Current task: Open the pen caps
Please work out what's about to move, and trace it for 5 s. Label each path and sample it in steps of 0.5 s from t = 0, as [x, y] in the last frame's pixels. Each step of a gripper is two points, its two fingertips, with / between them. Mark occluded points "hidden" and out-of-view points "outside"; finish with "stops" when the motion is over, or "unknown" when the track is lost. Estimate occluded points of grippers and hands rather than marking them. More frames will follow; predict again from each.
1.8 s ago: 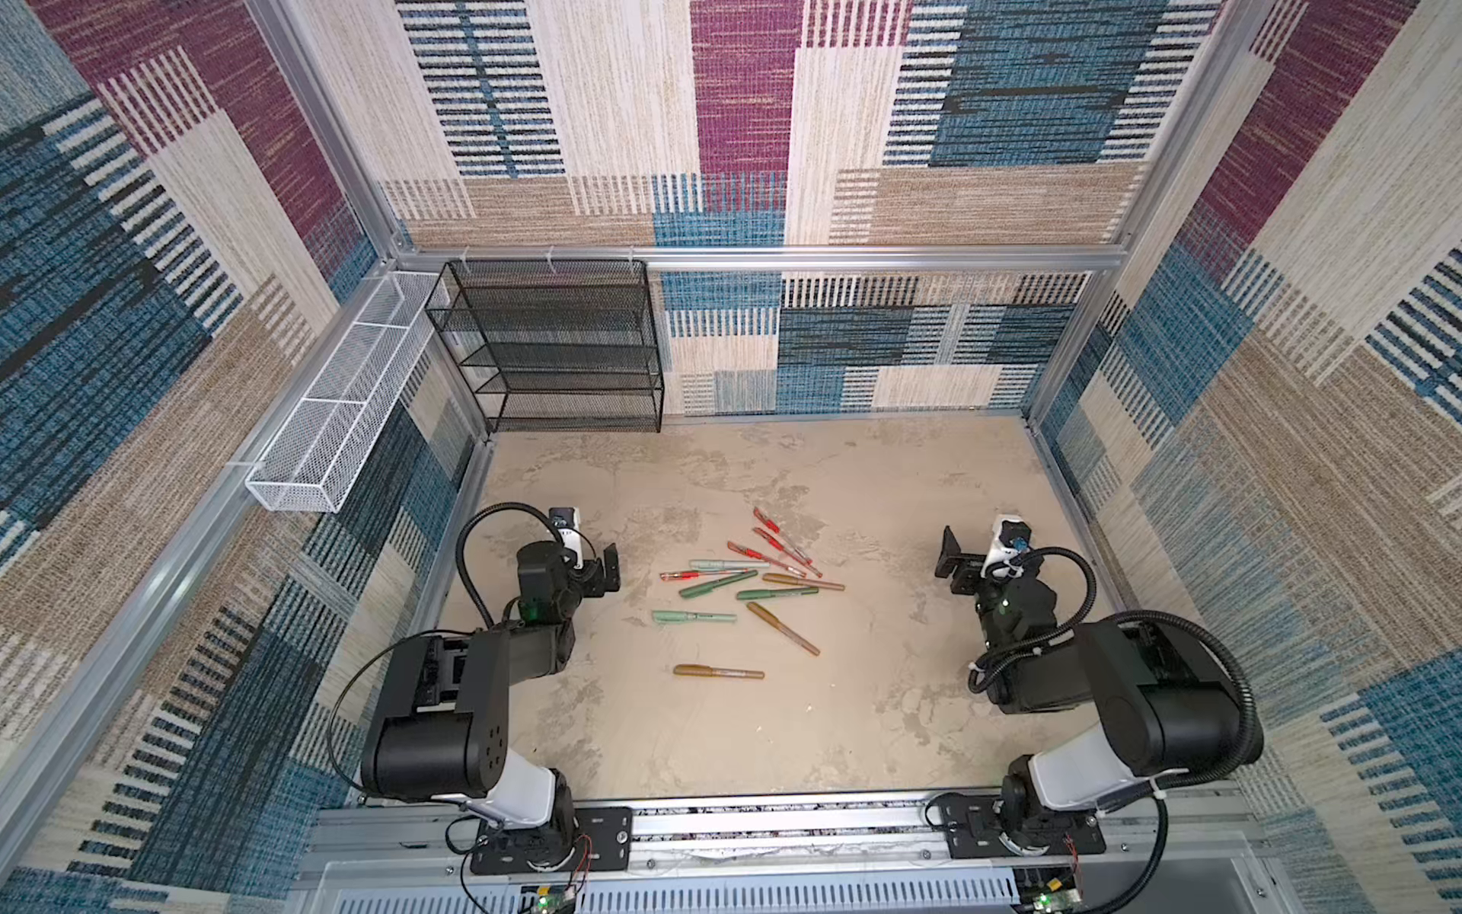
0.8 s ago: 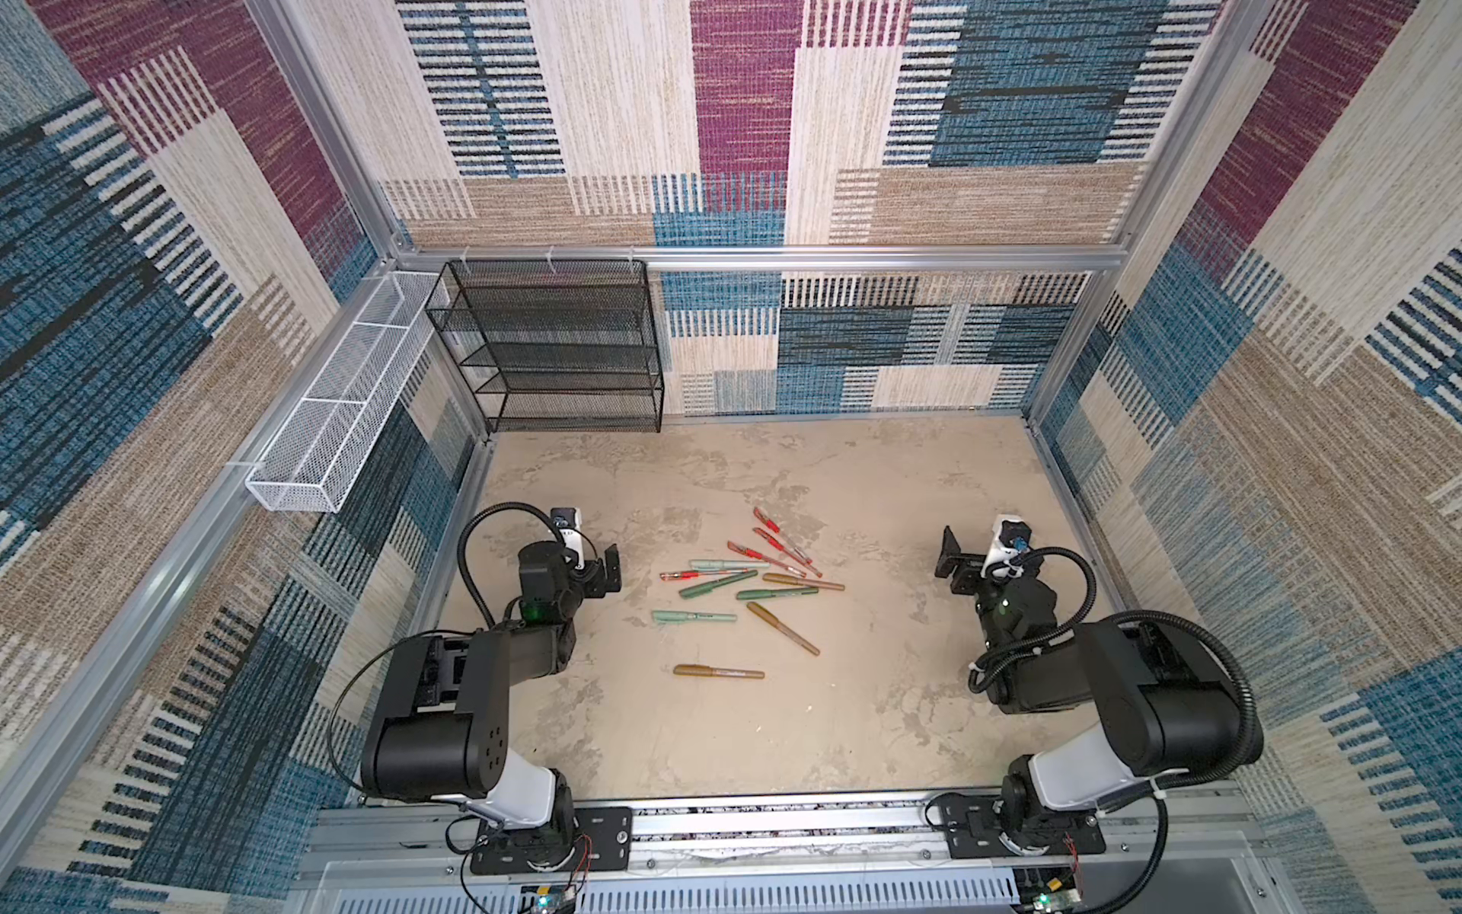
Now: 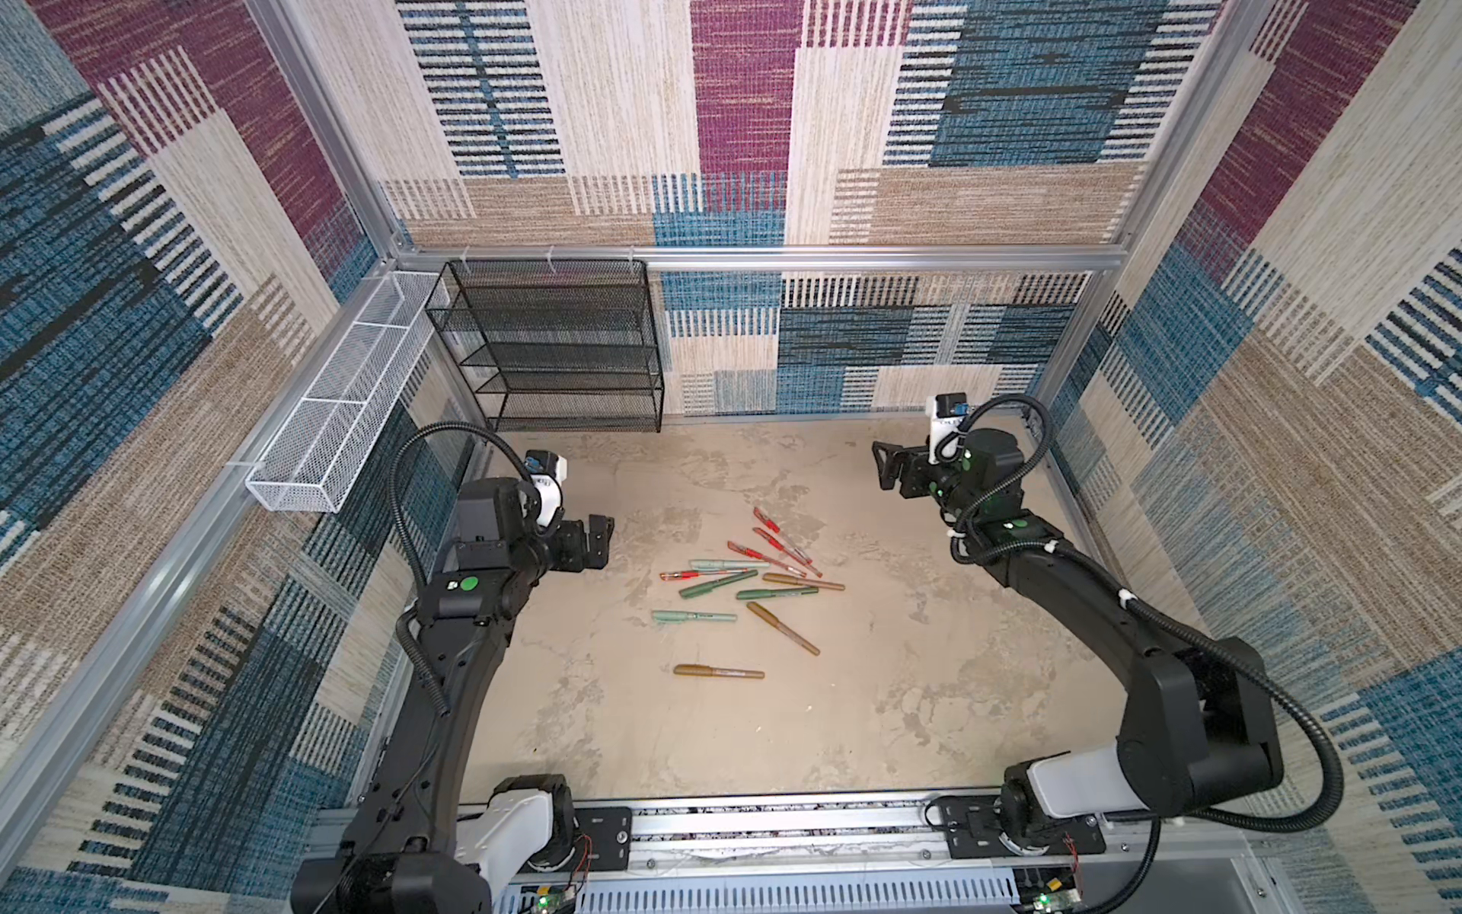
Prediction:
red pen: [786, 539] [786, 539] [786, 539] [787, 537] [788, 527] [781, 496] [731, 504] [684, 534] [664, 542] stops
red pen cap: [763, 516] [763, 516] [763, 516] [763, 514] [764, 503] [761, 468] [718, 473] [670, 500] [649, 505] stops
robot's left gripper: [548, 517]/[610, 521] [561, 544]/[619, 549] [562, 542]/[621, 548] [561, 542]/[620, 548] [559, 542]/[618, 548] [558, 480]/[621, 490] [619, 499]/[660, 498] [643, 502]/[666, 501] [650, 498]/[656, 497] stops
robot's right gripper: [878, 444]/[929, 438] [798, 492]/[827, 480] [784, 520]/[803, 510] [780, 534]/[790, 529] [783, 535]/[788, 532] [782, 489]/[786, 487] [722, 517]/[726, 515] [676, 536]/[681, 534] [657, 543]/[661, 541] stops

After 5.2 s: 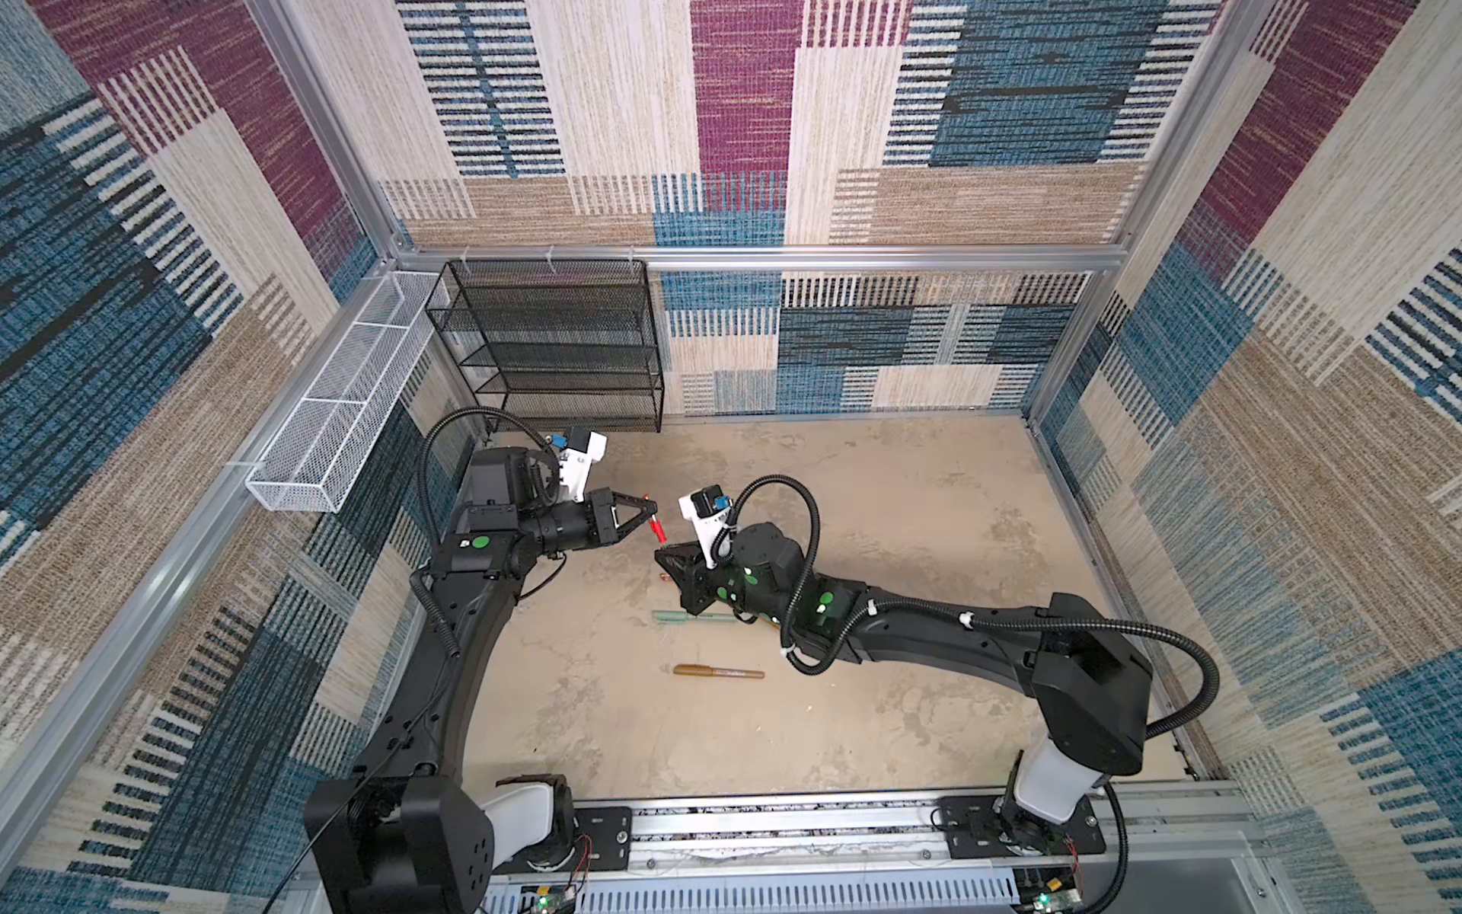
red pen: [669, 553] [704, 577] [777, 563] [814, 576] [827, 581] [837, 567] [849, 528] [865, 506] stops
red pen cap: [649, 512] [612, 489] hidden hidden [589, 540] [585, 542] hidden [585, 542] stops
robot's left gripper: [648, 504]/[650, 504] [614, 478]/[617, 478] [583, 511]/[588, 511] [587, 533]/[591, 533] [594, 540]/[602, 540] [582, 533]/[610, 534] [577, 517]/[621, 519] [566, 547]/[625, 553] [570, 542]/[628, 549] stops
robot's right gripper: [658, 556]/[662, 554] [691, 584]/[695, 582] [764, 568]/[768, 567] [805, 584]/[809, 583] [819, 589]/[823, 588] [824, 575]/[828, 574] [839, 530]/[843, 530] [861, 506]/[865, 506] [872, 502]/[876, 502] [864, 500]/[870, 500] [860, 496]/[877, 496]

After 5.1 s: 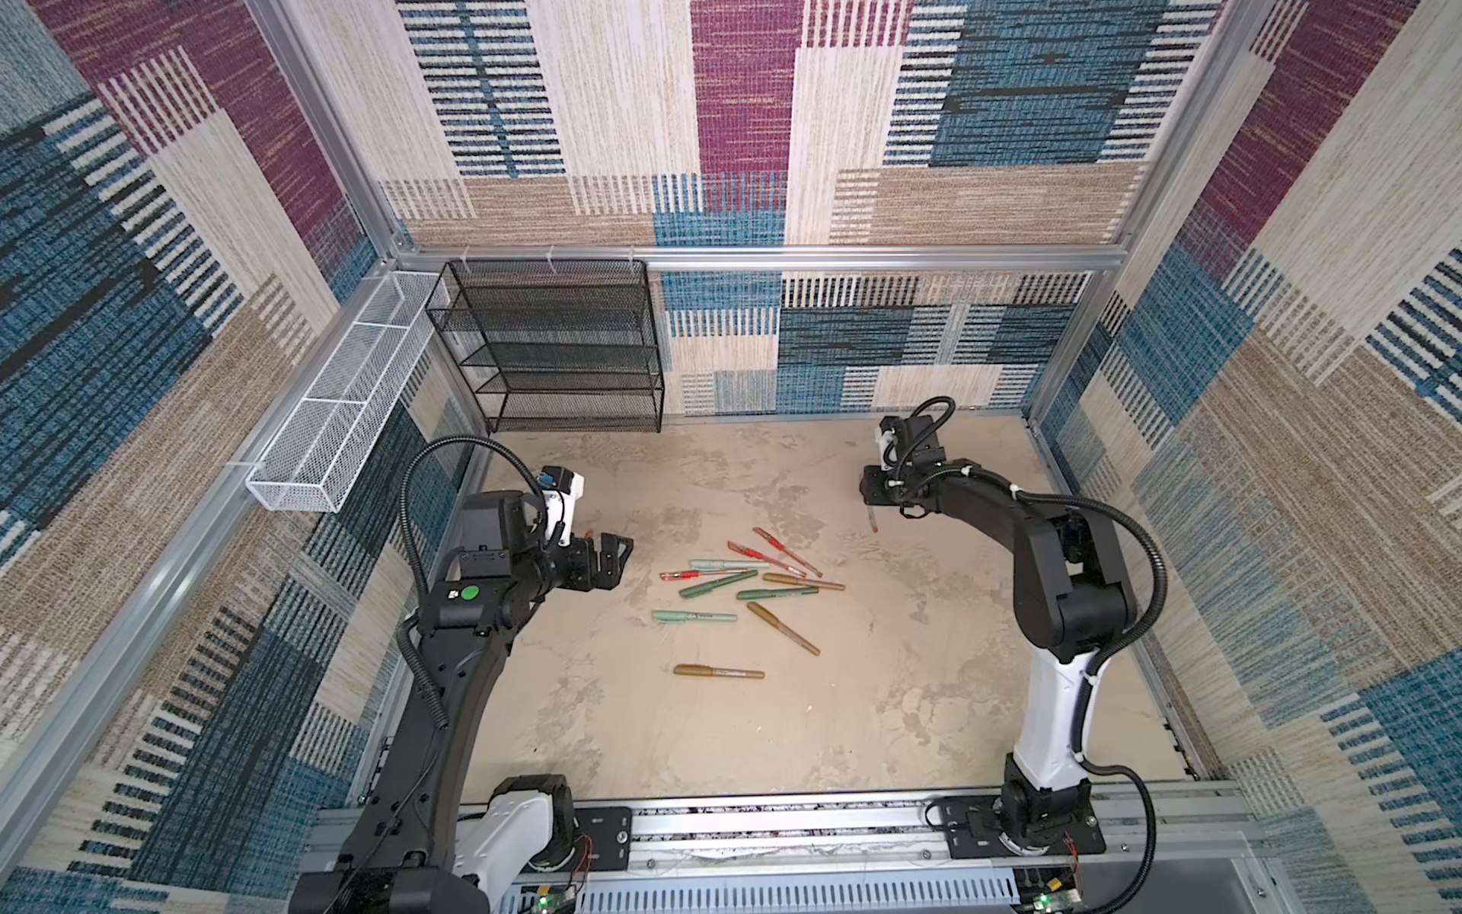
red pen: [790, 553] [790, 553] [790, 553] [791, 550] [793, 542] [795, 519] [741, 524] [677, 563] [656, 577] [646, 582] [643, 581]
red pen cap: [763, 535] [763, 535] [763, 535] [766, 529] [774, 516] [779, 489] [724, 495] [656, 534] [635, 543] stops
robot's left gripper: [573, 537]/[630, 544] [572, 537]/[629, 543] [571, 537]/[628, 542] [570, 538]/[628, 543] [570, 538]/[627, 543] [580, 534]/[635, 538] [606, 534]/[649, 534] [622, 536]/[652, 532] stops
robot's right gripper: [861, 487]/[879, 487] [817, 514]/[835, 511] [785, 547]/[800, 541] [788, 552]/[799, 547] [790, 542]/[795, 539] [790, 516]/[794, 514] [732, 526]/[736, 525] [666, 561]/[670, 559] [639, 575]/[643, 572] [635, 580]/[645, 574] [630, 577]/[632, 575]

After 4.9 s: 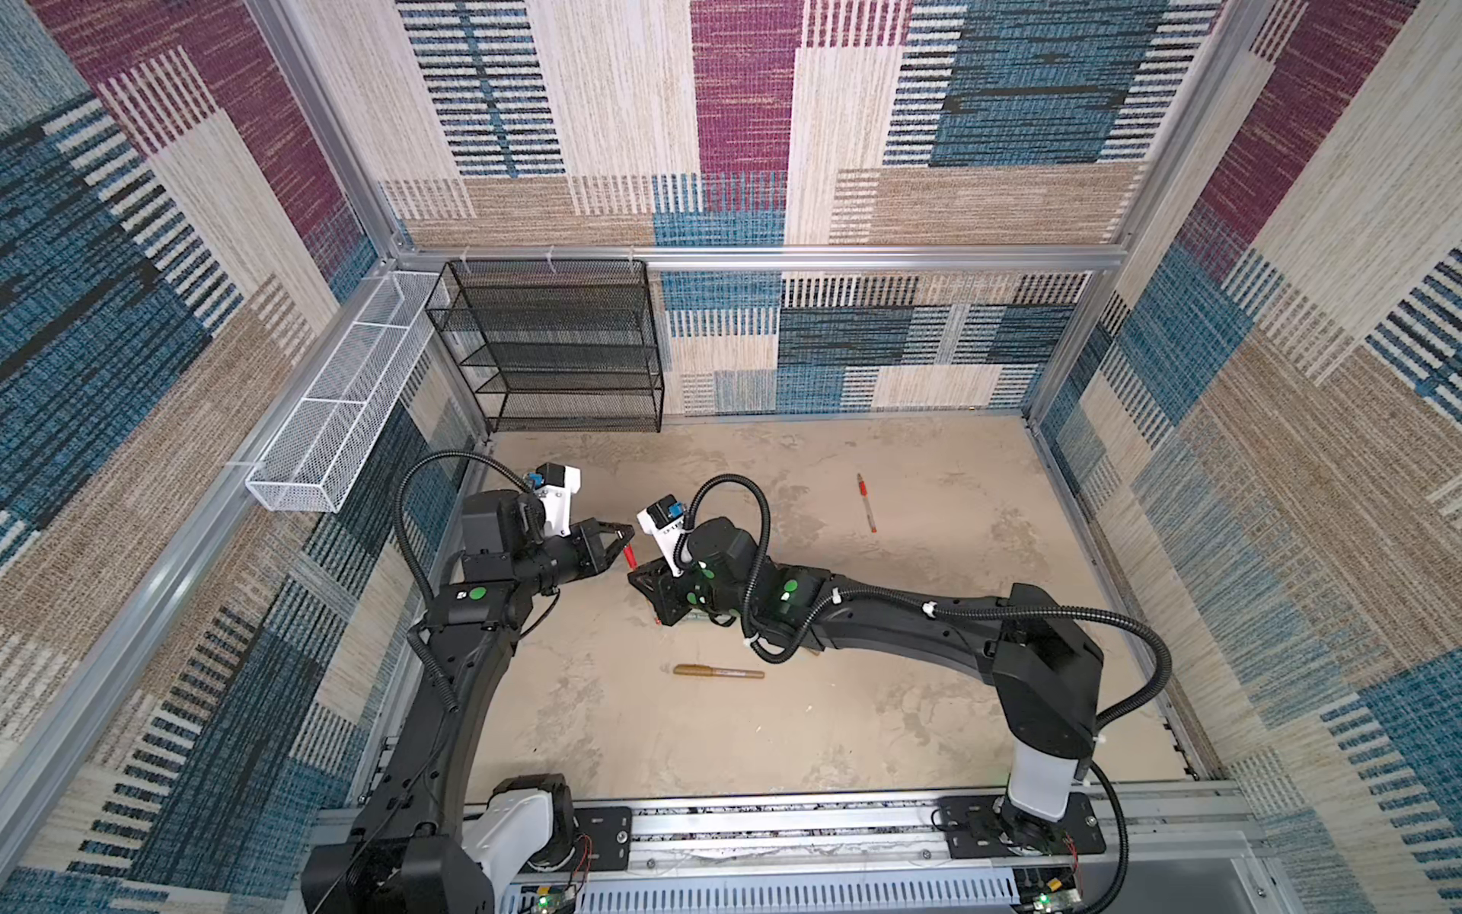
red pen: [642, 580] [646, 585] [658, 593] [682, 599] [715, 609] [785, 585] [821, 579] [827, 580] [832, 574] [846, 546] [870, 503]
red pen cap: [624, 544] [628, 548] [635, 552] [627, 541] [603, 513] [605, 528] [604, 540] [601, 544] [601, 544] [601, 544] hidden
robot's left gripper: [628, 531]/[631, 530] [629, 537]/[633, 536] [636, 546]/[640, 545] [624, 526]/[628, 524] [604, 504]/[608, 503] [606, 523]/[611, 522] [608, 542]/[613, 542] [601, 546]/[605, 546] [594, 537]/[608, 538] [587, 522]/[613, 524] [583, 544]/[632, 549]
robot's right gripper: [629, 578]/[635, 573] [636, 586]/[640, 584] [652, 595]/[655, 593] [680, 604]/[683, 602] [714, 610]/[717, 607] [790, 575]/[794, 574] [820, 580]/[824, 580] [822, 582]/[825, 582] [827, 580]/[830, 580] [841, 546]/[845, 545] [865, 501]/[869, 500]

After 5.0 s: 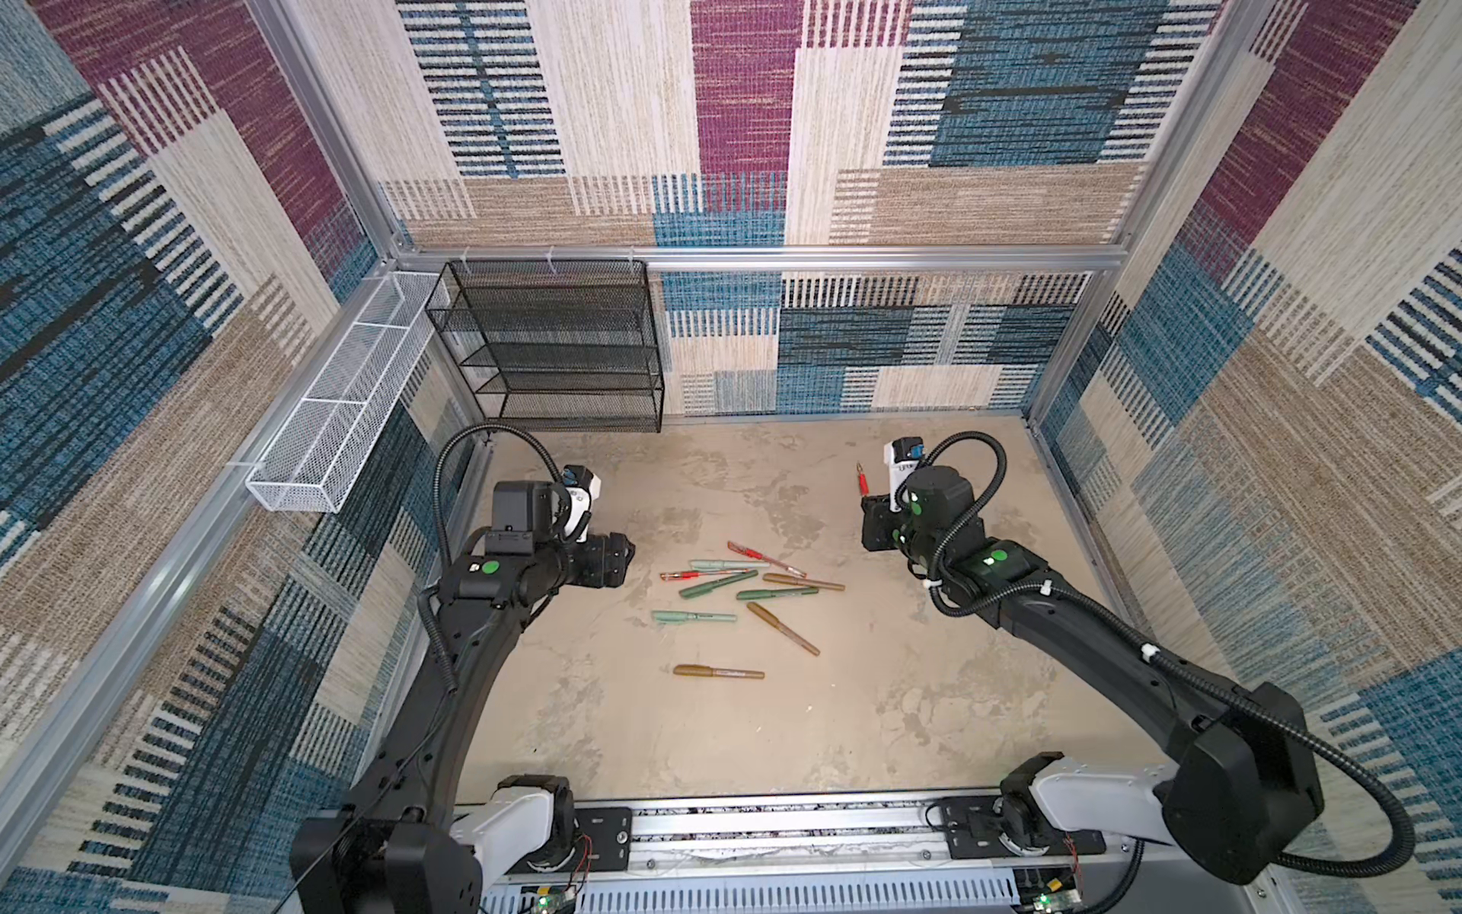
red pen cap: [738, 546] [738, 546] [738, 546] [738, 546] [738, 546] [738, 546] [738, 546] [738, 546] [738, 546] [747, 519] [759, 508]
robot's right gripper: [865, 501]/[869, 500] [887, 485]/[891, 485] [882, 489]/[885, 489] [879, 500]/[882, 500] [877, 501]/[884, 501] [880, 476]/[893, 477] [822, 511]/[843, 506] [780, 557]/[799, 548] [779, 562]/[794, 554] [780, 546]/[787, 542] [784, 542]/[787, 541]

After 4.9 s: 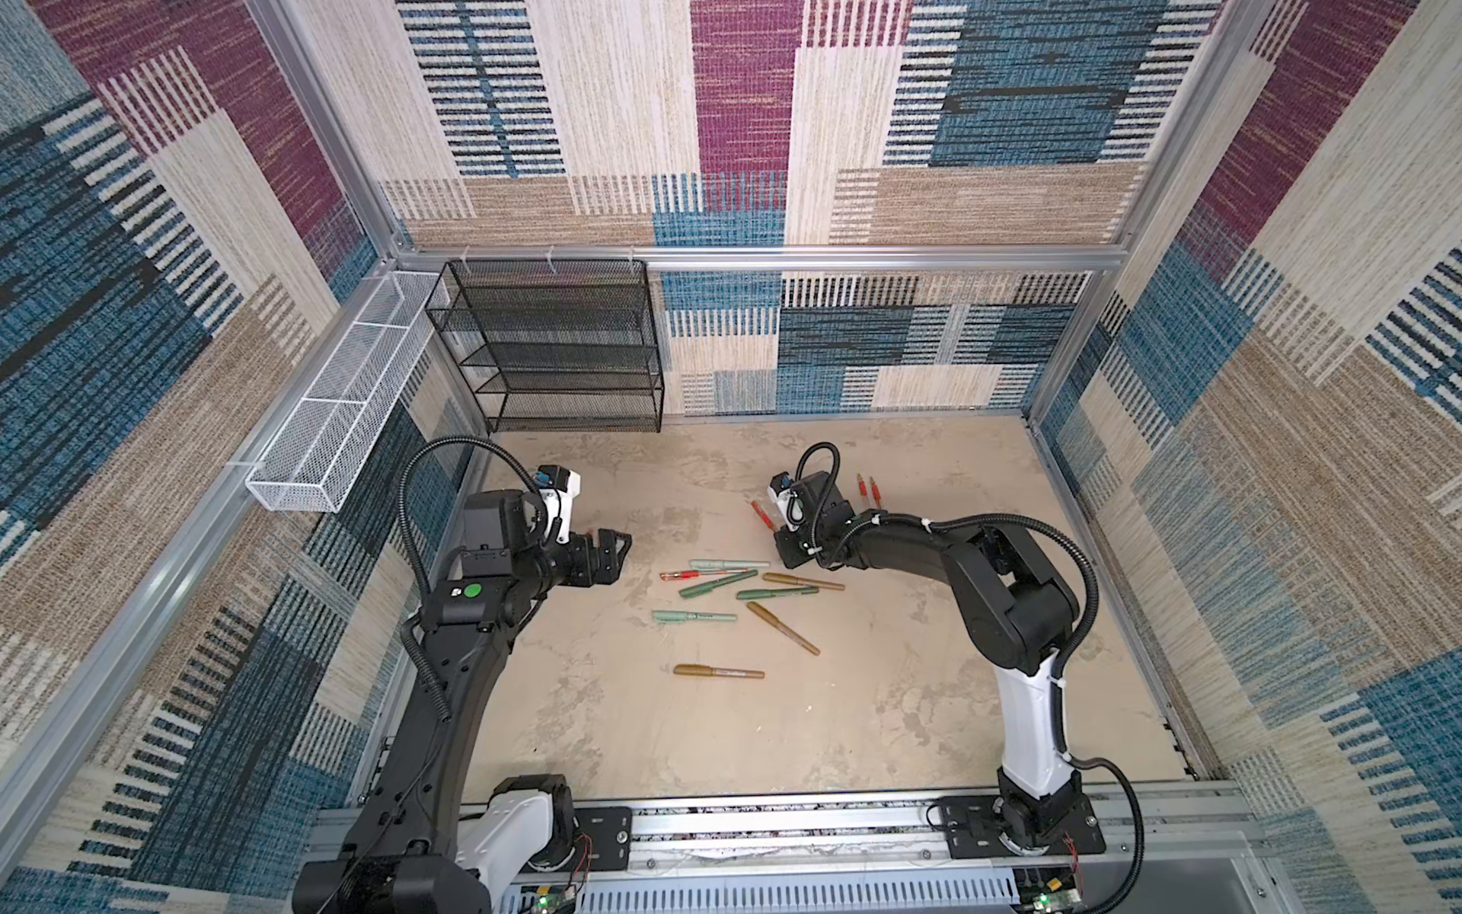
red pen: [779, 535] [774, 527] [709, 543] [660, 558] [656, 556] [656, 559] [661, 565] [663, 568] [668, 570] [688, 587] [706, 606]
red pen cap: [758, 510] [756, 499] [691, 508] [640, 521] [635, 518] [635, 522] [645, 526] [646, 527] [649, 529] [641, 524] [631, 516]
robot's left gripper: [575, 537]/[629, 540] [588, 537]/[639, 538] [621, 527]/[655, 521] [637, 515]/[660, 507] [636, 508]/[647, 504] [639, 511]/[643, 510] [654, 516]/[657, 516] [654, 517]/[657, 517] [656, 517]/[659, 517] [653, 522]/[656, 522] [629, 497]/[633, 497]
robot's right gripper: [782, 540]/[785, 539] [781, 539]/[784, 538] [717, 558]/[719, 557] [663, 563]/[667, 561] [656, 567]/[660, 565] [649, 575]/[665, 564] [648, 565]/[660, 555] [652, 572]/[659, 566] [656, 574]/[660, 571] [667, 582]/[671, 580] [723, 612]/[726, 610]

